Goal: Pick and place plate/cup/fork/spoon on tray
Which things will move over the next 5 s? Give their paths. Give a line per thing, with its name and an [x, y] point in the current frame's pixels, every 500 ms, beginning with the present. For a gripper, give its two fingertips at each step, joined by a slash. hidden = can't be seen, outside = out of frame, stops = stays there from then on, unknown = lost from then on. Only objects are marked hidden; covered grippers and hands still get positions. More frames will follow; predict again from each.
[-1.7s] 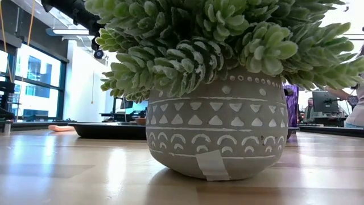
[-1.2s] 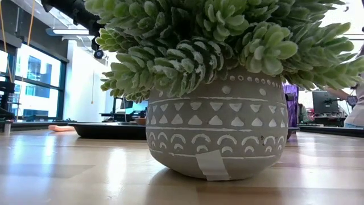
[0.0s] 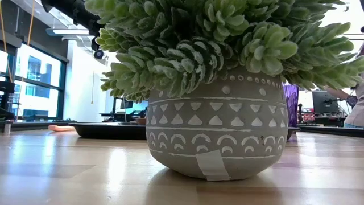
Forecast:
left gripper: [142, 71]/[152, 69] [142, 71]/[152, 69] [142, 71]/[152, 69] [140, 71]/[150, 69] [126, 76]/[136, 74] [104, 84]/[114, 83] [90, 95]/[99, 94] [81, 107]/[90, 107] [72, 119]/[81, 120] [69, 125]/[79, 126] [71, 127]/[77, 128]

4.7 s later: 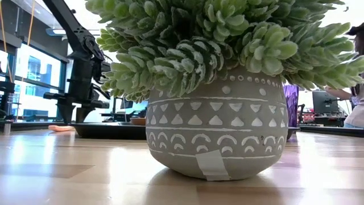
fork with orange handle: [74, 128] [71, 128] [70, 125] [72, 119] [84, 104] [100, 90] [111, 86] hidden hidden hidden hidden
left gripper: [68, 126]/[78, 128] [73, 128]/[77, 129] [75, 125]/[79, 126] [79, 119]/[83, 120] [93, 103]/[96, 104] [109, 87]/[112, 87] [128, 77]/[132, 77] outside outside outside outside

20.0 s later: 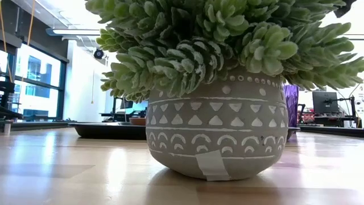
purple translucent cup: [286, 107] [286, 107] [286, 107] [286, 107] [286, 107] [290, 106] [293, 102] hidden hidden hidden hidden

